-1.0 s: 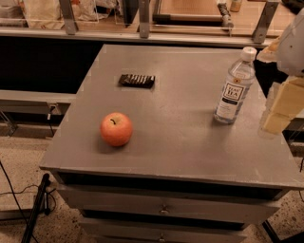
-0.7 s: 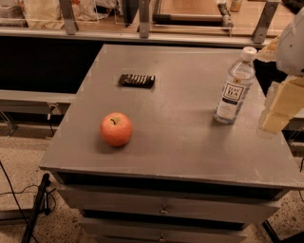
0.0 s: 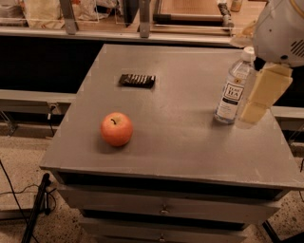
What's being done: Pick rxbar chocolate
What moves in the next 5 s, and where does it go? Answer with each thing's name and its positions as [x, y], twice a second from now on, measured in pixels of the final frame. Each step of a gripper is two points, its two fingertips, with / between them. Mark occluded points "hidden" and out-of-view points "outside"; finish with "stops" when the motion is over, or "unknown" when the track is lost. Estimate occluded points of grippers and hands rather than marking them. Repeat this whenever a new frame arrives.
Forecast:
robot gripper: [243, 126]/[231, 43] [206, 109]/[197, 37] [174, 91]/[179, 36] [162, 83]/[175, 37] [152, 80]/[169, 39] [145, 82]/[163, 43] [139, 85]/[158, 47] [133, 88]/[152, 51] [128, 91]/[147, 55] [127, 93]/[144, 61] [128, 91]/[141, 69]

